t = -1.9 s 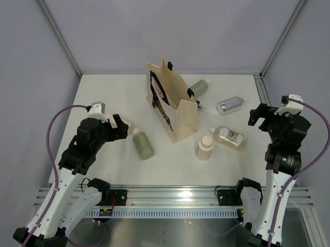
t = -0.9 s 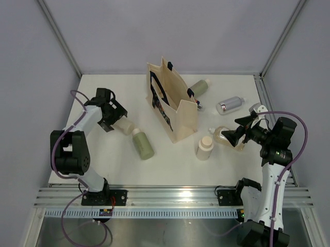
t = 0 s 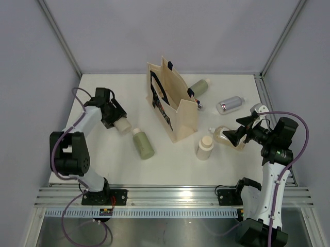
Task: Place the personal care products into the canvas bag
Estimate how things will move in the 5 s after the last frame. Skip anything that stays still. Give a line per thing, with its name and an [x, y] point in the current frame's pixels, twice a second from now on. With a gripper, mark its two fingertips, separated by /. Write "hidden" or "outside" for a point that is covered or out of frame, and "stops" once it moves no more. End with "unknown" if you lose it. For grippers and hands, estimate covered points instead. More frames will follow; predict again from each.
small cream bottle: [119, 121] [136, 100] [160, 78] [170, 88] [176, 99] [178, 111] stops
robot's left gripper: [116, 125]/[125, 117] [133, 109]/[141, 100] [156, 78]/[164, 70] [168, 89]/[179, 85] [168, 97]/[182, 94] [169, 89]/[185, 88] [136, 87]/[155, 91] [112, 123]/[131, 124] [110, 134]/[128, 132] [111, 137]/[129, 133] [113, 138]/[130, 134]
robot's right gripper: [223, 131]/[236, 120] [224, 131]/[237, 120] [224, 131]/[237, 120] [224, 131]/[237, 120] [224, 132]/[237, 121] [225, 131]/[238, 121] [236, 117]/[250, 117] [232, 102]/[243, 114] [231, 100]/[240, 113] [227, 99]/[237, 111] [227, 107]/[238, 117]

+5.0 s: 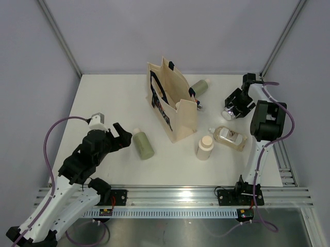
silver bottle: [235, 108] [236, 112] [236, 102] [215, 79] [174, 64] [176, 86] [172, 90] [164, 109] hidden hidden hidden
robot's left gripper: [114, 139]/[131, 134] [117, 143]/[133, 137] [121, 145]/[136, 139] [124, 148]/[138, 141] [124, 149]/[138, 142] [125, 149]/[139, 142] [127, 150]/[141, 143] [130, 153]/[144, 146] [131, 154]/[146, 145] [134, 148]/[148, 141] [134, 149]/[146, 144]
robot's right gripper: [226, 108]/[237, 118] [228, 109]/[236, 119] [226, 105]/[231, 112] [209, 88]/[215, 87] [161, 73]/[172, 67] [173, 97]/[184, 89] [170, 99]/[180, 91] [165, 98]/[175, 88] [169, 101]/[177, 89] [206, 113]/[215, 101] [222, 122]/[231, 111]

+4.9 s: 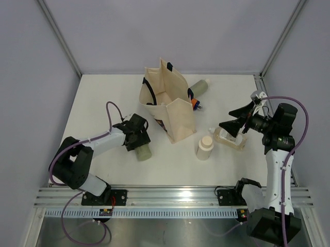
olive green bottle: [141, 146] [135, 144] [144, 105] [160, 82] [164, 100] hidden hidden hidden hidden hidden hidden
clear amber soap bottle: [229, 138] [229, 138] [229, 138] [229, 138] [229, 138] [229, 138] [229, 138] [229, 138] [230, 137] [231, 135] [234, 131]
robot's left gripper: [135, 148]/[147, 142] [130, 142]/[141, 138] [138, 106]/[149, 102] [156, 81]/[167, 76] [164, 102]/[174, 97] [158, 93]/[173, 90] [119, 104]/[139, 107] [111, 127]/[130, 131] stops
robot's right gripper: [220, 123]/[229, 113] [223, 122]/[231, 111] [224, 121]/[232, 111] [225, 122]/[233, 112] [225, 122]/[233, 113] [228, 128]/[239, 117] [226, 140]/[234, 126] [226, 142]/[235, 130] [226, 142]/[236, 130] [225, 141]/[234, 132] [225, 137]/[237, 133]

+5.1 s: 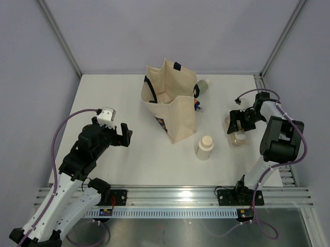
clear amber soap bottle: [235, 129] [231, 108] [205, 87] [171, 86] [165, 99] [168, 98] stops
robot's left gripper: [113, 127]/[132, 131] [113, 127]/[131, 131] [111, 127]/[130, 130] [111, 127]/[130, 130] [110, 126]/[129, 130] [117, 127]/[135, 132] [146, 138]/[158, 148] [175, 151]/[188, 165] [196, 142]/[209, 156] [202, 136]/[214, 148] [203, 138]/[214, 147]
robot's right gripper: [228, 133]/[239, 132] [224, 112]/[232, 111] [191, 74]/[198, 64] [165, 90]/[173, 82] [169, 104]/[177, 93] [174, 90]/[183, 75] [212, 115]/[222, 105] [228, 119]/[240, 114] [228, 119]/[240, 114] stops

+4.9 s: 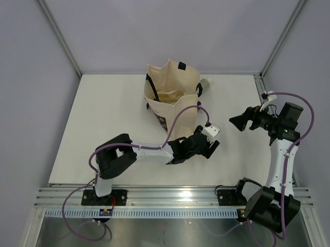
cream bottle with wide cap: hidden [196, 158] [196, 146] [173, 99] [163, 89] [158, 95] [147, 95] stops
robot's left gripper: [204, 138]/[214, 147] [198, 145]/[209, 152] [196, 140]/[206, 144] [168, 84]/[177, 81] [159, 82]/[169, 78] [156, 89]/[171, 87] [149, 78]/[166, 79] [143, 79]/[161, 82] [113, 112]/[132, 116] [110, 126]/[129, 128] [110, 125]/[129, 128]
robot's right gripper: [230, 119]/[242, 114] [231, 119]/[243, 114] [232, 119]/[243, 114] [232, 119]/[244, 114] [232, 119]/[244, 115] [232, 119]/[244, 115] [226, 121]/[236, 116] [220, 116]/[231, 112] [203, 99]/[215, 99] [192, 100]/[204, 97] [189, 104]/[202, 100]

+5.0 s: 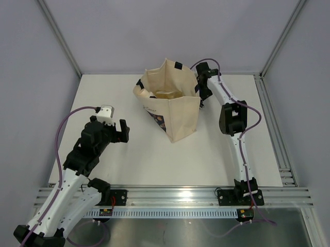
orange bottle with blue top: [190, 102] [192, 108] [198, 119] [209, 118] [221, 102] [201, 75] [177, 79] [166, 92] [164, 96] stops
robot's right gripper: [190, 105]/[202, 100] [192, 112]/[200, 109] [201, 129]/[208, 127] [213, 123]/[220, 122] [223, 112]/[231, 110] [206, 83]/[213, 77] [177, 87]/[184, 81] [176, 74]/[190, 64] [206, 51]/[222, 57] [200, 75]/[212, 84] [201, 79]/[211, 89]

